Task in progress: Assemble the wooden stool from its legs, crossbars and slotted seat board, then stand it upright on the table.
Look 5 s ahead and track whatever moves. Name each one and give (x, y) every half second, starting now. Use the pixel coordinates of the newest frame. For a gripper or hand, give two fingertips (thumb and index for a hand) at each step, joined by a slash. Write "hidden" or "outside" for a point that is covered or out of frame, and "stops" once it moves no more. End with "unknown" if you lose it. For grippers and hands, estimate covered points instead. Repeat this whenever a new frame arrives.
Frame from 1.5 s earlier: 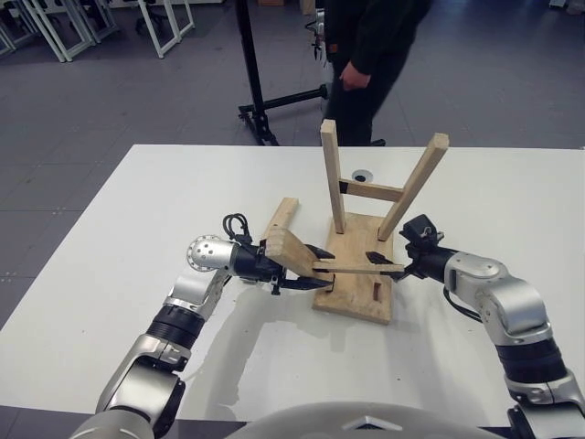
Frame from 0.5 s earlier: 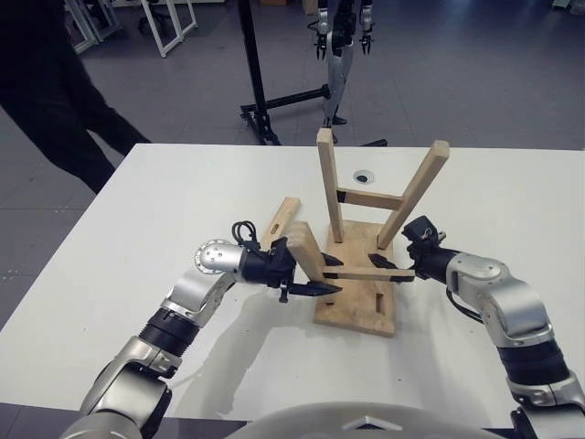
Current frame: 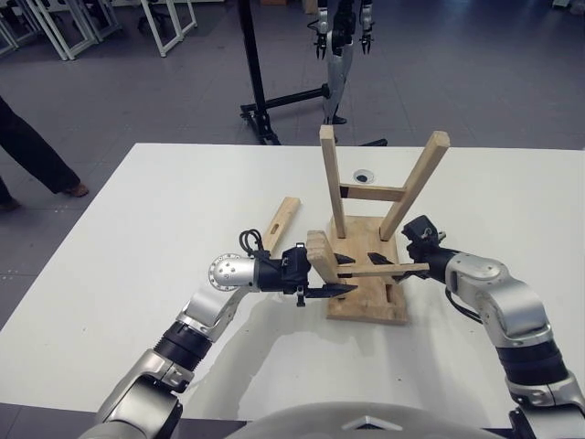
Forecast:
wooden stool: (366, 239) (366, 235) (365, 231) (363, 232) (360, 233) (357, 233) (355, 233) (352, 234) stops
left gripper: (358, 286)/(356, 261) (351, 292)/(347, 261) (340, 294)/(334, 257) (291, 246)/(275, 202) (280, 187)/(259, 136) (346, 123)/(329, 80) (375, 112)/(362, 86) (391, 169)/(383, 143) (399, 154)/(387, 136) (397, 53)/(370, 49) (406, 145)/(354, 135)
right gripper: (367, 253)/(401, 232) (380, 245)/(416, 225) (391, 239)/(430, 219) (396, 272)/(428, 245) (397, 291)/(423, 258) (378, 285)/(398, 250) (357, 291)/(374, 253) stops

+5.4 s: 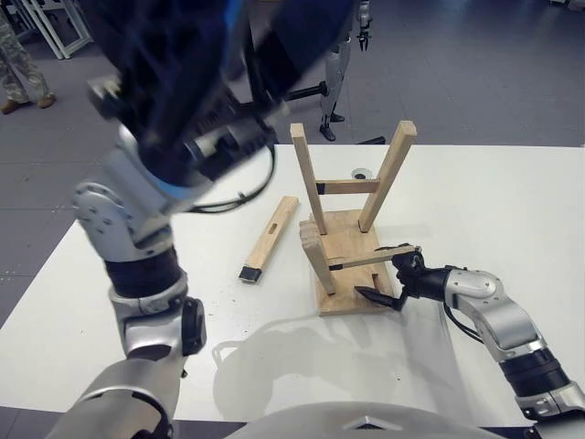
slotted wooden leg: (271, 239) (271, 239) (271, 239) (271, 239) (270, 239) (237, 151) (253, 29) (347, 37) (372, 51) (400, 65) (436, 82)
left gripper: (366, 0)/(206, 0) (306, 148)/(230, 142) (278, 237)/(236, 230) (283, 258)/(240, 250) (272, 257)/(250, 252) (242, 179)/(218, 180) (248, 77)/(224, 79) (318, 100)/(295, 93) (334, 121)/(311, 111) (342, 141)/(320, 128) (317, 163)/(298, 137)
right gripper: (354, 287)/(375, 250) (383, 257)/(415, 235) (388, 241)/(425, 226) (384, 241)/(422, 225) (397, 233)/(436, 220) (427, 133)/(458, 137) (408, 40)/(400, 66) (380, 41)/(353, 69) (367, 58)/(347, 76) (362, 77)/(350, 85) (391, 102)/(385, 105)

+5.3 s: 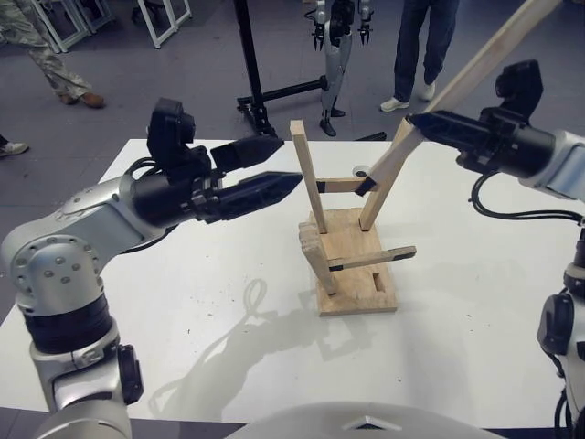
wooden stool: (350, 232) (350, 232) (346, 232) (335, 234) (333, 234) (333, 234) (332, 234) (330, 230) stops
slotted wooden leg: (457, 91) (457, 194) (429, 235) (399, 248) (400, 249) (407, 249) (405, 261) (403, 262) (384, 257) (381, 255) (379, 253)
left gripper: (303, 176)/(284, 142) (295, 260)/(274, 232) (306, 302)/(283, 272) (302, 304)/(279, 273) (299, 305)/(276, 275) (297, 309)/(275, 278) (297, 308)/(275, 278) (297, 308)/(275, 278) (303, 309)/(281, 279) (318, 257)/(295, 231) (333, 205)/(309, 184)
right gripper: (409, 118)/(406, 117) (421, 223)/(423, 212) (399, 262)/(405, 247) (372, 277)/(378, 259) (369, 277)/(374, 256) (371, 272)/(375, 250) (365, 283)/(369, 261) (364, 281)/(367, 258) (349, 283)/(361, 261) stops
hand on the left: outside outside outside (20, 48)/(26, 59) (147, 61)/(148, 73) (306, 77)/(301, 89) (500, 82)/(489, 92) outside outside outside outside
hand on the right: outside outside outside (96, 20)/(99, 27) outside outside (430, 41)/(428, 50) outside (35, 62)/(45, 69) (70, 68)/(79, 75) (105, 74)/(112, 80)

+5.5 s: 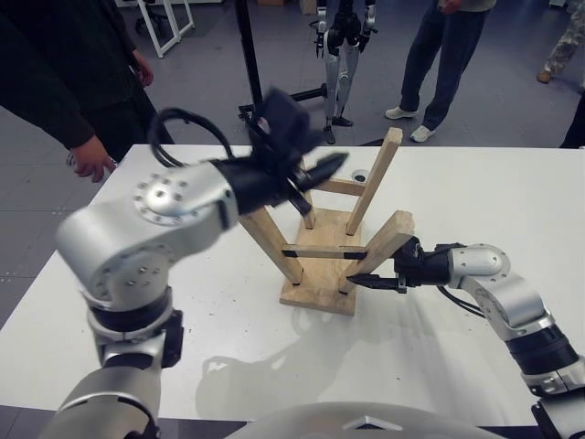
wooden stool: (326, 230) (326, 230) (323, 228) (315, 224) (312, 224) (322, 224) (337, 223) (335, 204) (343, 199) (341, 199) (331, 205)
slotted wooden leg: (377, 252) (377, 252) (375, 249) (366, 243) (362, 244) (374, 247) (390, 246) (384, 246) (373, 226) (364, 224) (301, 225)
white printed cup: (95, 166) (95, 166) (95, 166) (95, 166) (95, 166) (93, 166) (89, 167) (86, 168) (82, 170) (90, 163) (89, 164)
left gripper: (348, 154)/(324, 136) (359, 201)/(337, 183) (369, 232)/(351, 215) (360, 166)/(341, 158) (221, 155)/(195, 153) (185, 199)/(159, 195) (272, 231)/(250, 222) (290, 230)/(272, 216) (328, 230)/(310, 221) (332, 241)/(316, 234) (271, 259)/(258, 248)
right gripper: (346, 278)/(356, 257) (346, 278)/(356, 257) (345, 276)/(356, 255) (338, 271)/(350, 250) (334, 271)/(347, 252) (343, 273)/(355, 252) (358, 273)/(368, 248) (353, 263)/(358, 238) (347, 246)/(356, 227) (336, 271)/(356, 231) (313, 269)/(329, 223)
hand on the left: (114, 170)/(99, 182) (115, 171)/(99, 183) (114, 172)/(99, 183) (113, 171)/(97, 183) (111, 171)/(96, 181) (109, 173)/(92, 180) (107, 175)/(86, 180) (104, 179)/(82, 182) (92, 180)/(69, 181) (106, 168)/(86, 174) (105, 172)/(83, 176)

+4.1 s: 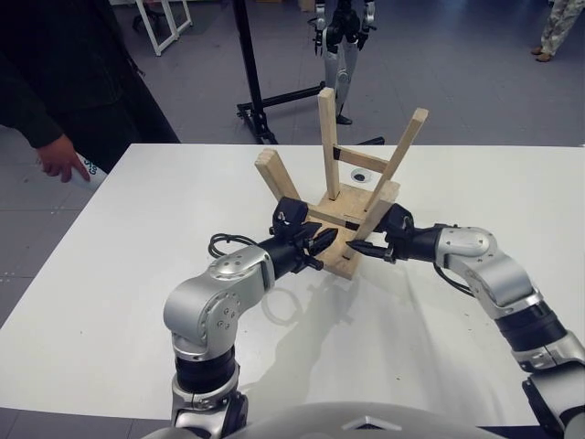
wooden stool: (346, 199) (340, 199) (329, 207) (329, 207) (329, 207) (320, 214) stops
slotted wooden leg: (371, 220) (362, 225) (286, 225) (286, 225) (286, 225) (263, 225) (255, 226) (254, 226) (254, 226) (254, 228) (251, 216)
white printed cup: (80, 170) (92, 161) (88, 165) stops
left gripper: (337, 230)/(320, 223) (331, 244)/(315, 237) (256, 262)/(244, 251) (271, 276)/(260, 264) (248, 277)/(235, 270) (258, 262)/(243, 258) (219, 250)/(204, 248) (220, 164)/(206, 160) (284, 79)/(271, 77) (304, 156)/(292, 154) outside
right gripper: (346, 242)/(356, 225) (334, 278)/(356, 232) (308, 266)/(322, 220) (385, 297)/(396, 253) (423, 260)/(450, 230) (384, 252)/(407, 227) (403, 236)/(431, 215) (376, 244)/(395, 222) (367, 251)/(377, 232) (367, 252)/(378, 232) (365, 245)/(378, 226)
hand on the left: (89, 180)/(66, 181) (111, 166)/(90, 173) (104, 174)/(81, 177) (108, 173)/(88, 177) (109, 174)/(88, 178) (107, 176)/(86, 181) (107, 174)/(87, 179) (106, 171)/(87, 178) (99, 167)/(78, 176) (108, 173)/(89, 178) (108, 170)/(90, 174)
hand on the right: outside outside (144, 73)/(150, 81) (148, 74)/(154, 82) (149, 77)/(154, 85) (148, 79)/(154, 87) (148, 76)/(154, 84) (162, 41)/(172, 54) (145, 69)/(150, 77) (148, 69)/(153, 78) outside

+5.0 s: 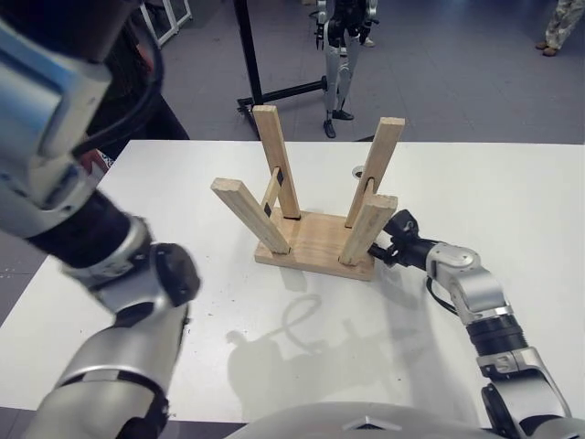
wooden stool: (315, 213) (315, 213) (316, 213) (319, 220) (326, 242) (328, 269) (333, 308) (332, 305) (332, 305) (333, 299) (336, 272)
slotted wooden leg: (251, 216) (251, 216) (252, 217) (256, 228) (257, 246) (261, 253) (271, 268) (271, 266) (271, 266) (275, 258) (280, 227)
white printed cup: (90, 166) hidden (85, 149) (77, 112) (53, 106) (36, 114) (78, 96) (85, 95) (86, 103) (87, 102) (91, 95)
left gripper: outside (163, 142)/(150, 130) (239, 210)/(230, 191) (264, 218)/(264, 200) (266, 231)/(270, 215) (271, 209)/(277, 206) (267, 174)/(273, 193) (224, 190)/(229, 200) (219, 359)/(218, 319) (271, 365)/(267, 322) (279, 322)/(271, 306)
right gripper: (365, 245)/(378, 226) (404, 231)/(429, 201) (371, 237)/(389, 196) (352, 242)/(367, 213) (370, 238)/(368, 224) (380, 231)/(375, 227) (392, 203)/(386, 224) (421, 216)/(413, 225) (448, 361)/(438, 318) (397, 372)/(395, 323) (390, 325)/(395, 305)
hand on the left: (108, 170)/(90, 174) outside (87, 158)/(66, 157) (71, 120)/(54, 113) (47, 109)/(34, 107) (35, 96)/(22, 119) (78, 77)/(64, 99) (84, 77)/(73, 99) (84, 84)/(74, 107) (85, 83)/(75, 105) (88, 77)/(81, 97)
hand on the right: outside (152, 67)/(158, 77) (176, 65)/(183, 74) (184, 62)/(190, 70) (174, 74)/(182, 84) (136, 86)/(144, 95) (195, 73)/(201, 82) (197, 73)/(203, 82) outside outside outside

